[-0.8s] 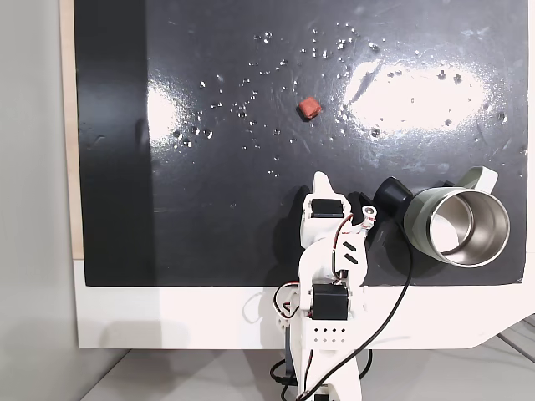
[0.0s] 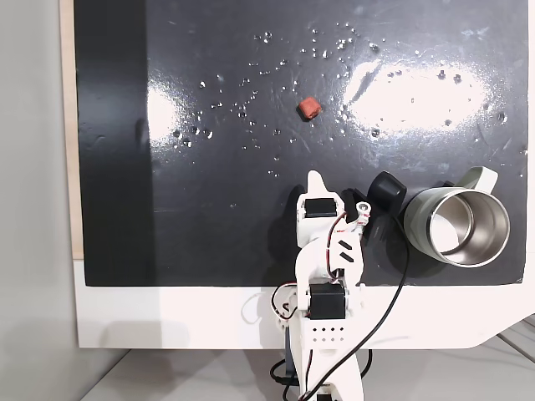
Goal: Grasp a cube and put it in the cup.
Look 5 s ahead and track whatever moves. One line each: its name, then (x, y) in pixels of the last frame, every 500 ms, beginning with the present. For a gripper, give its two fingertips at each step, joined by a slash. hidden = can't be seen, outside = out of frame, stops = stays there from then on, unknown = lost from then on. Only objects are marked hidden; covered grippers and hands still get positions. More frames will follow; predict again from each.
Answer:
gripper: (318, 175)/(318, 175) (319, 170)/(319, 170) (327, 131)/(327, 131) (337, 110)/(337, 110) (332, 103)/(332, 103) (309, 107)/(309, 107) (313, 112)/(307, 99) (315, 117)/(302, 92) (320, 120)/(309, 95) (320, 116)/(309, 94) (320, 116)/(314, 104)

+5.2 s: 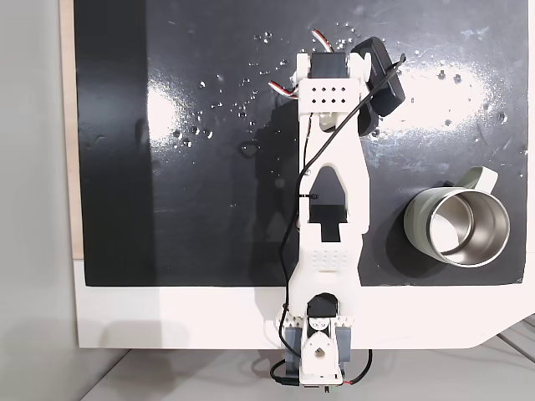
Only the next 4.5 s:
small red cube: hidden hidden hidden hidden (469, 81) (503, 160) (495, 229) (476, 241) (454, 228) (441, 220)
gripper: (320, 116)/(314, 105) (322, 99)/(318, 86) (351, 67)/(349, 50) (376, 46)/(377, 27) (461, 74)/(469, 57) (514, 162)/(525, 147) (505, 239)/(515, 225) (480, 251)/(488, 239) (465, 257)/(486, 221) (465, 259)/(485, 224)

